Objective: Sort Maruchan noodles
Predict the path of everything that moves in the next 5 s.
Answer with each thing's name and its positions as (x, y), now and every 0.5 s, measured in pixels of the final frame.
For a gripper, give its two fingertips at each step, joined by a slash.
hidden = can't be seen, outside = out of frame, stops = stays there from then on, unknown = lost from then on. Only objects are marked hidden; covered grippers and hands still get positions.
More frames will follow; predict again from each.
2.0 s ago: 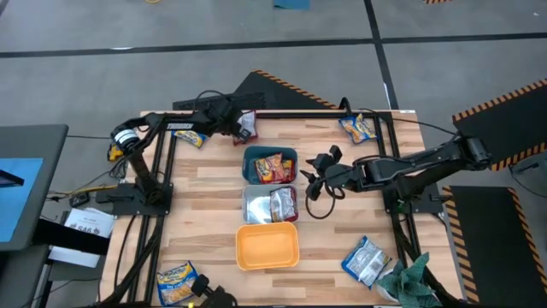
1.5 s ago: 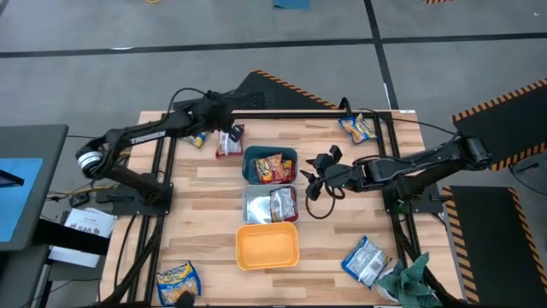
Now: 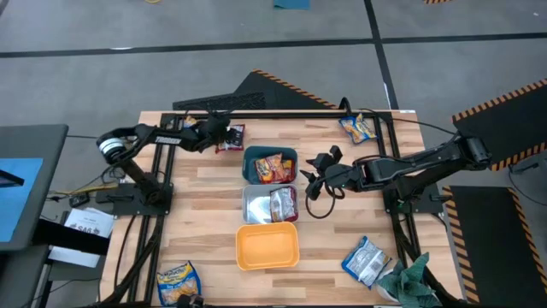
red and silver noodle packet: (229, 139) (225, 138) (220, 135) (242, 174) (262, 207) stops
robot's left gripper: (226, 132)/(234, 134) (231, 136)/(231, 136) (224, 122)/(224, 122) (248, 162)/(248, 162) (271, 210)/(271, 210) (275, 209)/(275, 209) (273, 198)/(273, 201) (252, 172)/(254, 180) (212, 145)/(218, 149) (191, 139)/(197, 139) (197, 134)/(199, 134)

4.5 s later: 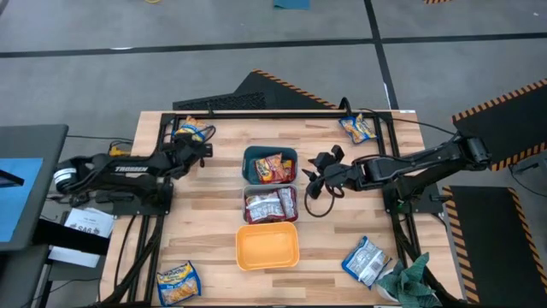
blue and yellow noodle packet: (193, 132) (193, 132) (202, 133) (211, 139) (218, 164) (219, 170) stops
blue and yellow noodle packet: (357, 128) (357, 128) (357, 128) (357, 128) (357, 128) (357, 128) (357, 128) (357, 128) (348, 134) (333, 159) (328, 188)
robot's left gripper: (191, 139)/(197, 139) (197, 134)/(199, 134) (196, 136)/(196, 136) (209, 152)/(209, 152) (215, 173)/(215, 173) (218, 152)/(218, 152) stops
robot's right gripper: (303, 170)/(309, 161) (303, 170)/(309, 161) (303, 170)/(309, 161) (303, 171)/(310, 162) (303, 171)/(310, 162) (322, 138)/(332, 134) (353, 131)/(359, 133) (360, 129)/(361, 129) (355, 136)/(355, 136) (342, 167)/(342, 167) (335, 196)/(335, 196)

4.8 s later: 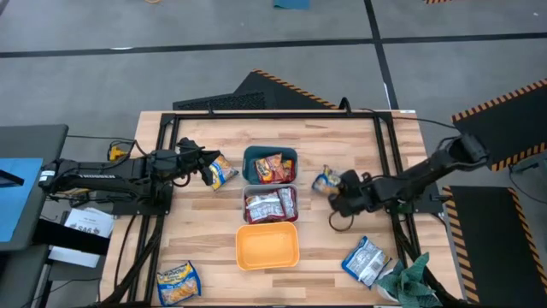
blue and yellow noodle packet: (329, 183) (327, 195) (327, 195) (327, 195) (327, 188) (331, 186) (315, 202) (295, 222) (275, 242) (268, 248) (268, 247)
robot's right gripper: (338, 187)/(338, 186) (329, 199)/(329, 198) (324, 212)/(328, 204) (325, 210)/(328, 195) (328, 206)/(331, 192) (335, 193)/(335, 193) (302, 213)/(302, 212) (276, 257)/(276, 256) (276, 253)/(274, 249) (277, 253)/(273, 238) (296, 231)/(294, 217)

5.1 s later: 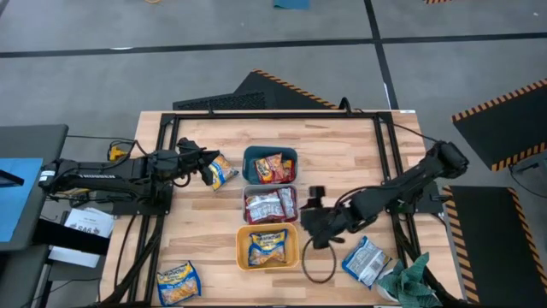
blue and yellow noodle packet: (219, 170) (219, 170) (219, 170) (219, 170) (221, 170) (221, 167) (216, 157) (217, 156) (229, 170) (245, 194) (244, 195)
robot's left gripper: (219, 152)/(219, 152) (225, 160)/(225, 160) (224, 161)/(227, 165) (211, 155)/(218, 160) (208, 161)/(216, 165) (210, 164)/(214, 168) (208, 154)/(208, 154) (208, 146)/(208, 147) (228, 163)/(228, 163) (253, 201)/(253, 201) (242, 176)/(242, 177)
robot's right gripper: (301, 224)/(300, 210) (323, 201)/(326, 189) (315, 189)/(319, 178) stops

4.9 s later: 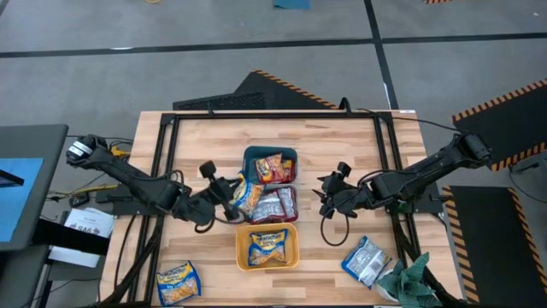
blue and yellow noodle packet: (244, 195) (244, 195) (244, 196) (244, 196) (244, 196) (245, 196) (246, 196) (246, 200) (249, 213) (262, 247) (258, 251)
robot's left gripper: (244, 179)/(244, 179) (237, 168)/(241, 175) (240, 168)/(244, 178) (234, 169)/(238, 176) (237, 176)/(241, 183) (241, 177)/(245, 184) (244, 179)/(244, 179) (242, 174)/(242, 174) (242, 198)/(242, 198) (269, 242)/(269, 242) (264, 242)/(264, 242)

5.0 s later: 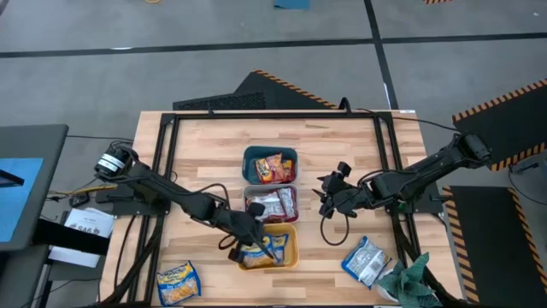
robot's left gripper: (266, 242)/(266, 242) (266, 236)/(265, 238) (270, 234)/(268, 241) (258, 232)/(256, 239) (232, 223)/(232, 226) (218, 240)/(218, 240) (223, 242)/(223, 242) (232, 238)/(232, 238) (242, 227)/(242, 227) (232, 214)/(232, 214) (230, 206)/(230, 206)
robot's right gripper: (313, 189)/(318, 178) (313, 189)/(318, 178) (313, 189)/(318, 178) (313, 189)/(318, 178) (313, 189)/(318, 178) (313, 189)/(318, 178) (313, 189)/(318, 178) (313, 189)/(318, 178) (313, 188)/(318, 177) (313, 188)/(318, 177) (313, 200)/(317, 189)

